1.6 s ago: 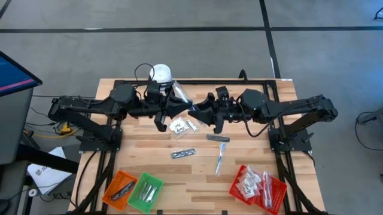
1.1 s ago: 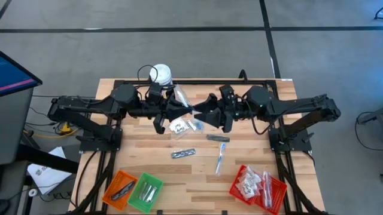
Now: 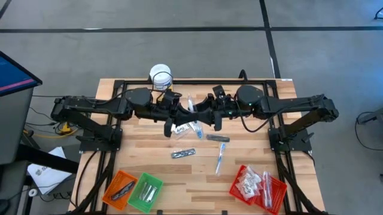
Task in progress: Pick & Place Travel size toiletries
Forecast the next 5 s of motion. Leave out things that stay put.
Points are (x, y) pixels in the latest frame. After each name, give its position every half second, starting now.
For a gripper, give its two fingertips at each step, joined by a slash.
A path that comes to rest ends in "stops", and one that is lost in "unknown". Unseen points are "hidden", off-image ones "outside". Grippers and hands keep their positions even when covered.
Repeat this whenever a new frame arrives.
wrapped blue toothbrush: (194, 118) (209, 122) (223, 126) (239, 134) (259, 157) (274, 178) (269, 188) hidden hidden hidden (271, 191)
robot's left gripper: (198, 117)/(198, 117) (199, 118)/(198, 119) (193, 114)/(193, 122) (193, 106)/(194, 114) (208, 124)/(210, 130) (220, 144)/(222, 149) stops
robot's right gripper: (189, 115)/(188, 109) (189, 113)/(189, 112) (201, 113)/(201, 112) (231, 127)/(232, 126) (257, 149)/(257, 149) (266, 167)/(266, 166) (265, 177)/(266, 176) (264, 175)/(264, 175) (262, 176)/(262, 175) (259, 178)/(262, 177) (261, 177)/(265, 174)

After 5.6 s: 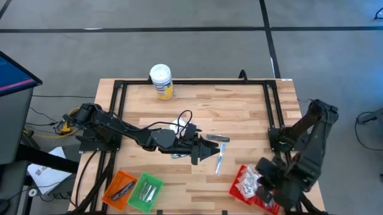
robot's left gripper: (219, 145)/(220, 150) (218, 150)/(219, 156) (217, 152)/(218, 158) (218, 148)/(219, 155) (218, 148)/(219, 154) (218, 148)/(219, 154) (219, 144)/(221, 149) (215, 144)/(218, 150) (209, 141)/(212, 148) (203, 137)/(205, 145) (196, 121)/(196, 130)
robot's right gripper: (258, 181)/(258, 180) (255, 181)/(255, 180) (258, 179)/(258, 179) (269, 175)/(269, 175) (269, 174)/(269, 174) (275, 176)/(275, 176) (264, 161)/(264, 161) (244, 149)/(244, 149) (226, 132)/(226, 132) (221, 128)/(221, 128) (215, 131)/(215, 131)

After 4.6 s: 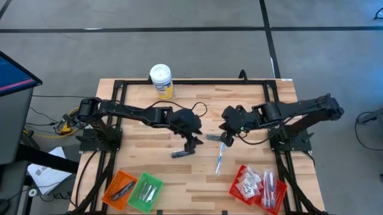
wrapped silver nail clipper: hidden (192, 125) hidden hidden (193, 126) hidden (195, 125) (200, 115) (200, 102) (200, 98) (203, 100)
clear bag of white items: hidden (179, 127) (179, 127) (178, 128) (178, 128) (182, 136) (184, 139) stops
robot's left gripper: (202, 135)/(203, 143) (196, 121)/(195, 131) (191, 124)/(188, 133) (194, 121)/(191, 130) (193, 123)/(191, 131) (192, 128)/(192, 130) (194, 127)/(194, 128) (201, 118)/(202, 119) (201, 102)/(202, 103) (204, 93)/(204, 94) (206, 99)/(206, 100)
robot's right gripper: (220, 127)/(220, 127) (215, 130)/(215, 130) (217, 121)/(217, 121) (217, 121)/(217, 121) (217, 121)/(217, 121) (217, 119)/(217, 119) (217, 118)/(217, 118) (217, 115)/(217, 115) (218, 108)/(218, 106) (215, 106)/(215, 103) (203, 109)/(203, 105)

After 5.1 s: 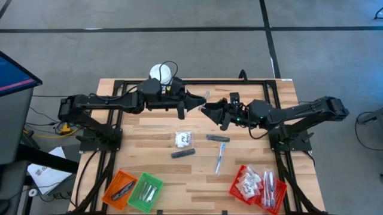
wrapped silver nail clipper: (204, 101) (204, 102) (205, 102) (205, 106) (207, 108) (208, 110) (208, 112) (211, 112) (216, 111) stops
robot's left gripper: (206, 99)/(206, 100) (206, 100)/(206, 101) (207, 102)/(208, 103) (208, 105)/(208, 106) (209, 107)/(209, 108) (210, 110)/(210, 111) (210, 111)/(209, 115) (201, 97)/(200, 102) (198, 104)/(196, 109) (194, 108)/(191, 113) (194, 107)/(190, 111)
robot's right gripper: (201, 109)/(202, 104) (201, 108)/(202, 104) (202, 107)/(202, 105) (201, 109)/(201, 108) (200, 115)/(200, 112) (200, 117)/(200, 116) (200, 120)/(200, 120) (202, 122)/(201, 121) (207, 119)/(206, 118) (208, 124)/(207, 123) (207, 123)/(206, 122)

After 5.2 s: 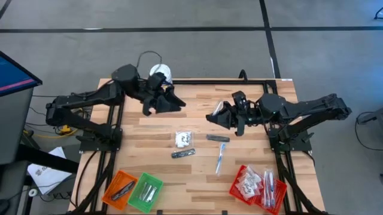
wrapped silver nail clipper: (217, 110) (219, 109) (217, 108) (214, 109) (213, 117) (212, 122) (212, 118) stops
robot's left gripper: (186, 106)/(182, 110) (184, 100)/(180, 102) (190, 96)/(188, 100) (203, 107)/(201, 110) (202, 113)/(199, 116) (201, 117)/(197, 120) (203, 111)/(200, 116) (207, 110)/(203, 115) (209, 119)/(205, 124) (209, 116)/(206, 121) (210, 115)/(206, 121)
robot's right gripper: (207, 119)/(206, 118) (208, 122)/(207, 121) (207, 113)/(206, 112) (203, 120)/(203, 119) (205, 133)/(205, 132) (205, 131)/(204, 130) (204, 128)/(204, 126) (203, 124)/(203, 123) (204, 126)/(204, 125) stops

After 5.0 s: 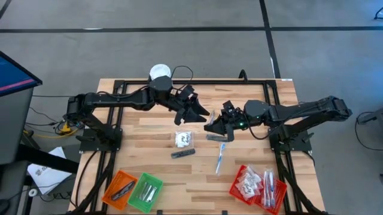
wrapped silver nail clipper: (212, 118) (212, 119) (212, 117) (213, 121) (214, 125) (214, 128) (214, 121) (213, 113) (212, 111) (210, 114) (204, 120)
robot's left gripper: (210, 115)/(206, 121) (212, 116)/(210, 122) (212, 115)/(210, 121) (212, 117)/(210, 122) (213, 119)/(210, 123) (214, 116)/(210, 120) (214, 115)/(210, 120) (214, 114)/(212, 119) (215, 112)/(214, 115) (214, 114)/(214, 115) (204, 123)/(204, 123)
robot's right gripper: (204, 128)/(204, 127) (204, 128)/(205, 127) (204, 127)/(204, 126) (205, 131)/(205, 129) (205, 133)/(204, 131) (207, 140)/(206, 139) (205, 134)/(205, 133) (204, 123)/(203, 122) (203, 120)/(203, 119) (204, 122)/(203, 119) (217, 142)/(213, 136)

